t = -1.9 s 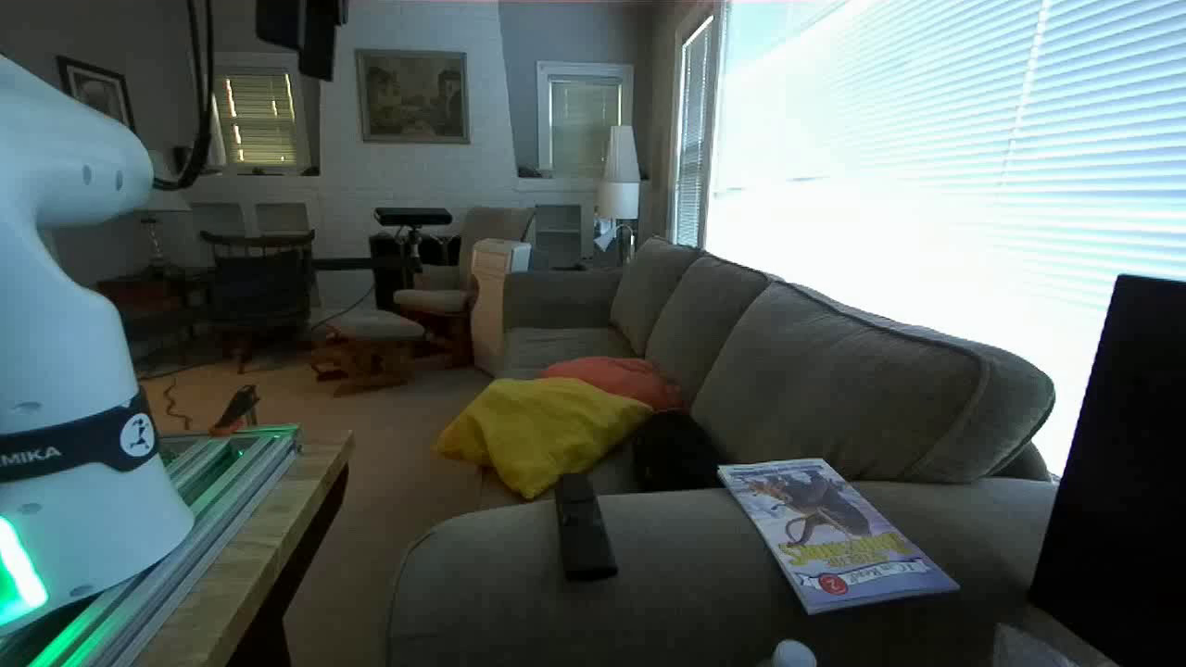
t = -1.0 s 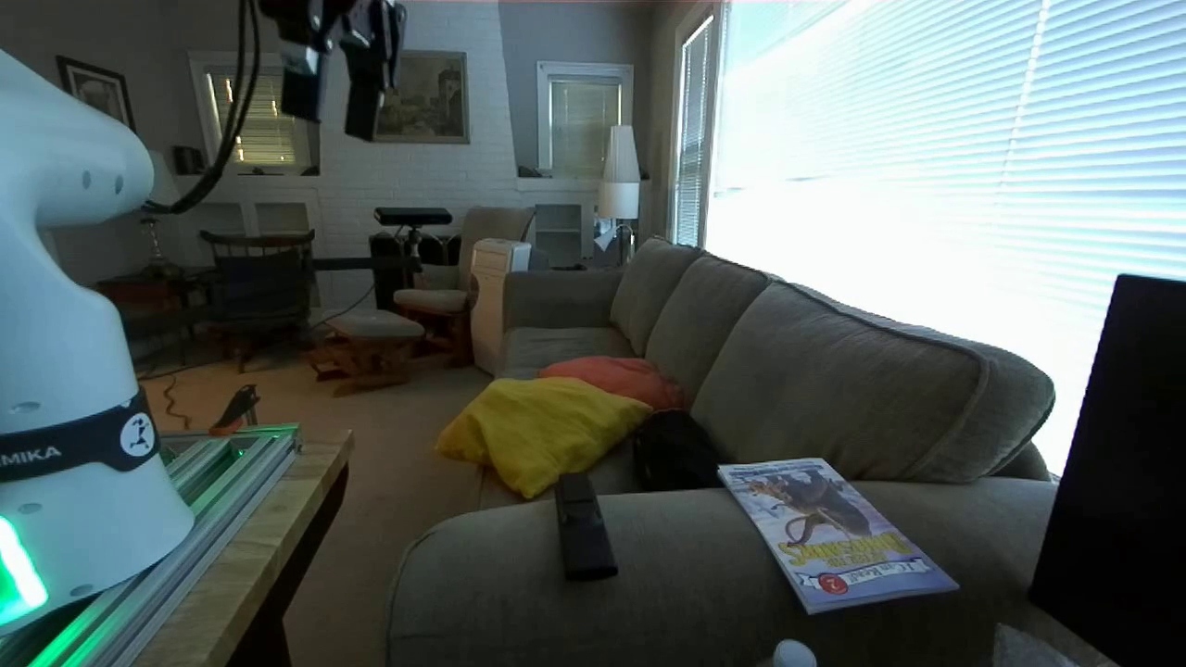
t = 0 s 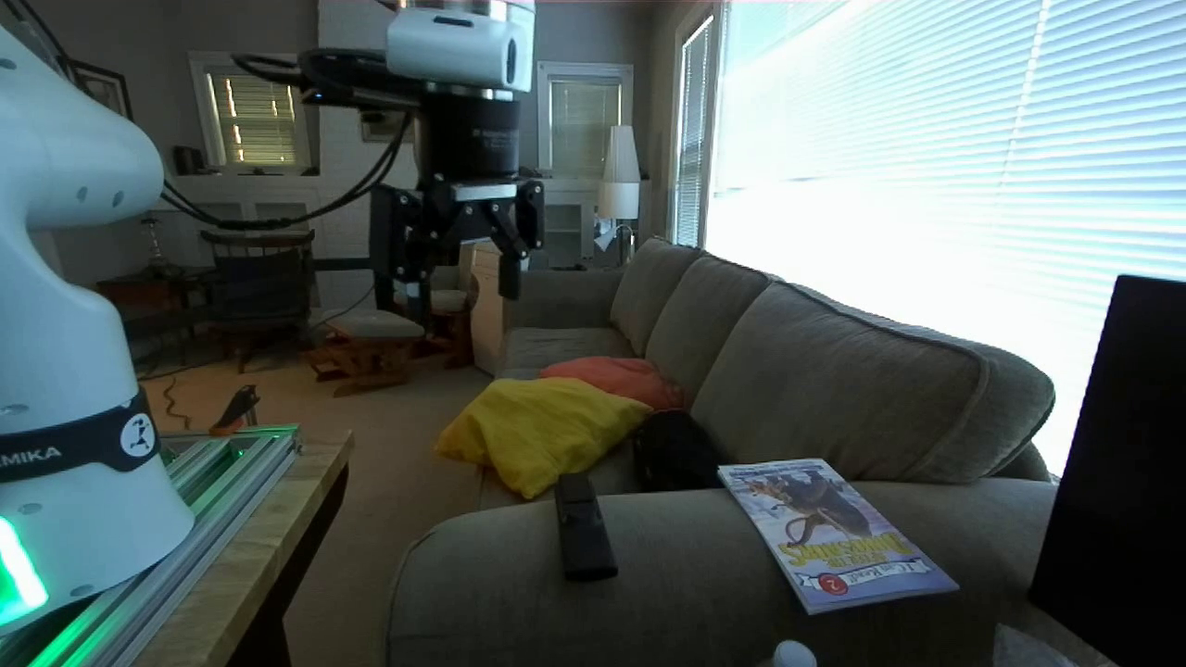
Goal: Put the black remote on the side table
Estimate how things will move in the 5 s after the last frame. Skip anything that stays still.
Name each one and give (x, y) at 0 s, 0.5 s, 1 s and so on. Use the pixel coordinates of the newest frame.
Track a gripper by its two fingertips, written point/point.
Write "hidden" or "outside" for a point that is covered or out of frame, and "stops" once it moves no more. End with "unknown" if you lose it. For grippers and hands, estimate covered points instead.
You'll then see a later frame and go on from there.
black remote: (584, 526) (584, 526) (584, 526) (584, 526) (584, 526) (584, 526) (584, 526) (588, 527) (595, 528) (590, 506) (562, 442)
gripper: (425, 323)/(508, 301) (539, 391)/(620, 358) (488, 451)/(576, 446) (479, 470)/(559, 480) (529, 467)/(604, 469) (547, 480)/(619, 478) (552, 503)/(624, 501) (548, 516)/(616, 513) (567, 523)/(609, 520) (565, 504)/(607, 500) (515, 431)/(564, 425)

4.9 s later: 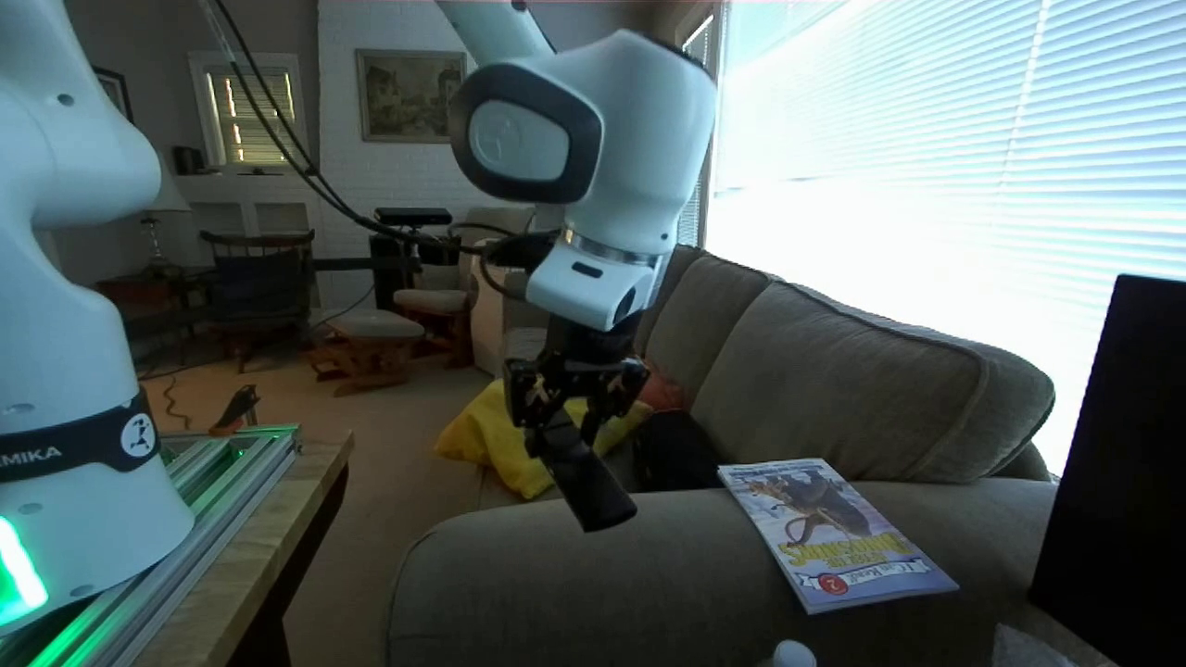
black remote: (576, 469) (523, 372) (506, 343) (647, 380) (850, 478) (974, 547) hidden hidden hidden hidden hidden
gripper: (535, 455)/(582, 449) (475, 365)/(525, 356) (460, 342)/(509, 329) (588, 395)/(626, 367) (800, 521)/(789, 464) (949, 588)/(902, 519) outside/(964, 605) outside outside outside outside

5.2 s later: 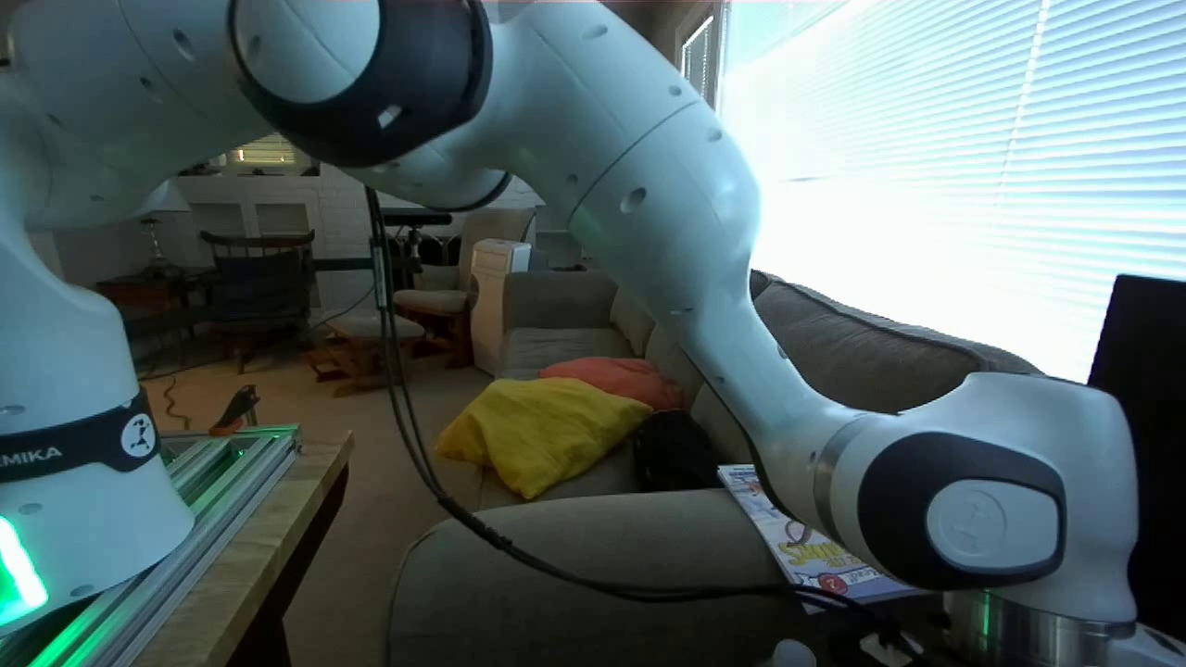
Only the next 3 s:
gripper: outside outside outside outside outside outside/(970, 621) (924, 478)/(831, 443)

